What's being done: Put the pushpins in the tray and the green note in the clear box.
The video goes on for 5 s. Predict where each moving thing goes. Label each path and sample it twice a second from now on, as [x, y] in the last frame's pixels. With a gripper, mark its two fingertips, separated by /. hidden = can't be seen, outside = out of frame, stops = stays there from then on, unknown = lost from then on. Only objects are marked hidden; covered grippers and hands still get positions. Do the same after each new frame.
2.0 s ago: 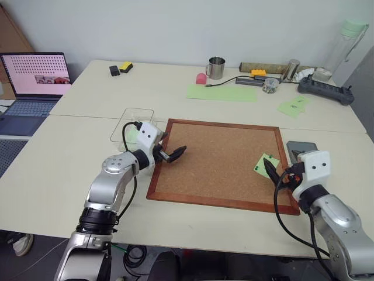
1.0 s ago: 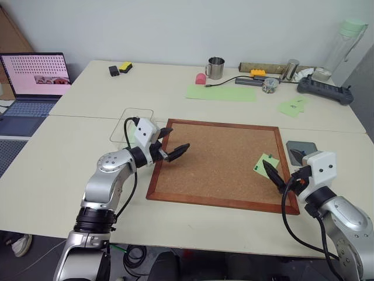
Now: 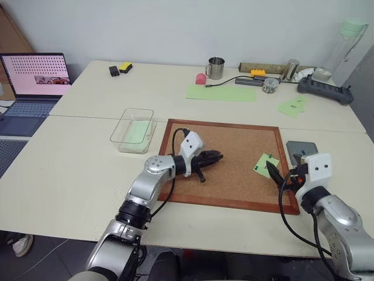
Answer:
teal pushpin: [271, 156] [271, 156] [272, 156] [272, 156] hidden hidden hidden hidden [309, 152] stops
left gripper: [223, 156]/[220, 153] [222, 161]/[220, 159] [222, 164]/[220, 162] [222, 164]/[220, 163] [221, 163]/[220, 160] [221, 166]/[220, 164] [222, 173]/[220, 171] stops
right gripper: [266, 161]/[293, 155] [264, 158]/[287, 154] [263, 155]/[281, 153] [269, 153]/[273, 152] [274, 142]/[277, 140] [286, 140]/[289, 139] [303, 144]/[306, 142] [294, 152]/[304, 147] [270, 161]/[288, 154] [259, 172]/[274, 165] [263, 170]/[271, 166]

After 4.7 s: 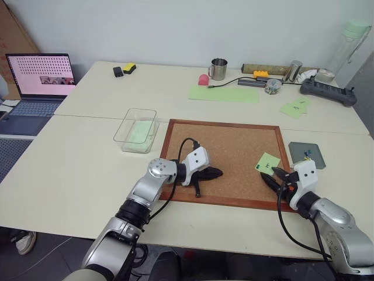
white pushpin: [271, 174] [271, 174] [271, 174] [271, 174] [271, 174] [274, 167] [278, 161] hidden hidden hidden [297, 152]
right gripper: [260, 172]/[271, 167] [265, 168]/[271, 165] [270, 166]/[273, 164] [268, 170]/[275, 168] [263, 173]/[272, 170] [270, 167]/[275, 165] [276, 161]/[279, 159] [286, 154]/[291, 151] [277, 152]/[288, 149] [267, 151]/[285, 146] [249, 164]/[265, 157]

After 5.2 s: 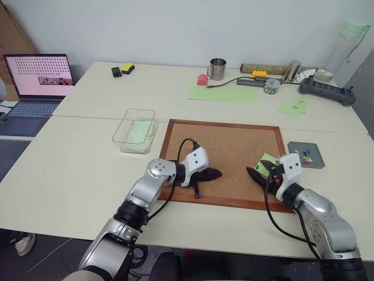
green paper note: [266, 166] [266, 166] [268, 153] [262, 153] [246, 146] [243, 146] [239, 146] [236, 145] [233, 144] [230, 144] [228, 143]
green pushpin: [257, 167] [257, 166] [258, 153] [251, 162] [236, 160] [237, 150] [238, 140] [238, 131] [235, 130] [232, 128] [230, 127]
left gripper: [222, 175]/[221, 173] [222, 175]/[221, 173] [222, 175]/[221, 173] [229, 146]/[225, 144] [239, 144]/[235, 146] [236, 143]/[232, 145] [234, 142]/[229, 144] [233, 141]/[228, 143] [236, 142]/[231, 144] [239, 143]/[234, 146] [240, 143]/[236, 145]
right gripper: [247, 167]/[261, 160] [254, 166]/[255, 163] [255, 152]/[257, 150] [248, 163]/[250, 160] [233, 162]/[234, 159] [235, 151]/[236, 148] [236, 141]/[237, 138] [237, 131]/[238, 128] [234, 130]/[235, 127] [230, 129]/[233, 126] [228, 128]/[230, 124]

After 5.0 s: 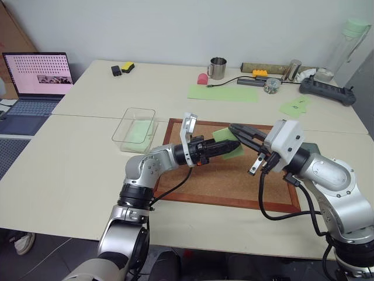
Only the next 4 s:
green paper note: [228, 143] [228, 143] [227, 142] [238, 148] [245, 154] [245, 155] [220, 134] [150, 112] [139, 123]
green pushpin: [230, 127] [230, 127] [245, 125] hidden hidden hidden [306, 155] hidden hidden
left gripper: [240, 143]/[236, 145] [238, 142]/[236, 143] [236, 141]/[235, 142] [246, 150]/[245, 150] [252, 158]/[250, 157] [252, 159]/[250, 157] [228, 139]/[226, 138] [156, 114]/[154, 113] [145, 113]/[122, 111]
right gripper: [228, 128]/[230, 124] [229, 128]/[231, 124] [243, 125]/[245, 122] [284, 141]/[287, 138] [307, 153]/[310, 148] [308, 153]/[308, 143] [295, 131]/[312, 124] [249, 130]/[266, 111] [237, 130]/[255, 109]

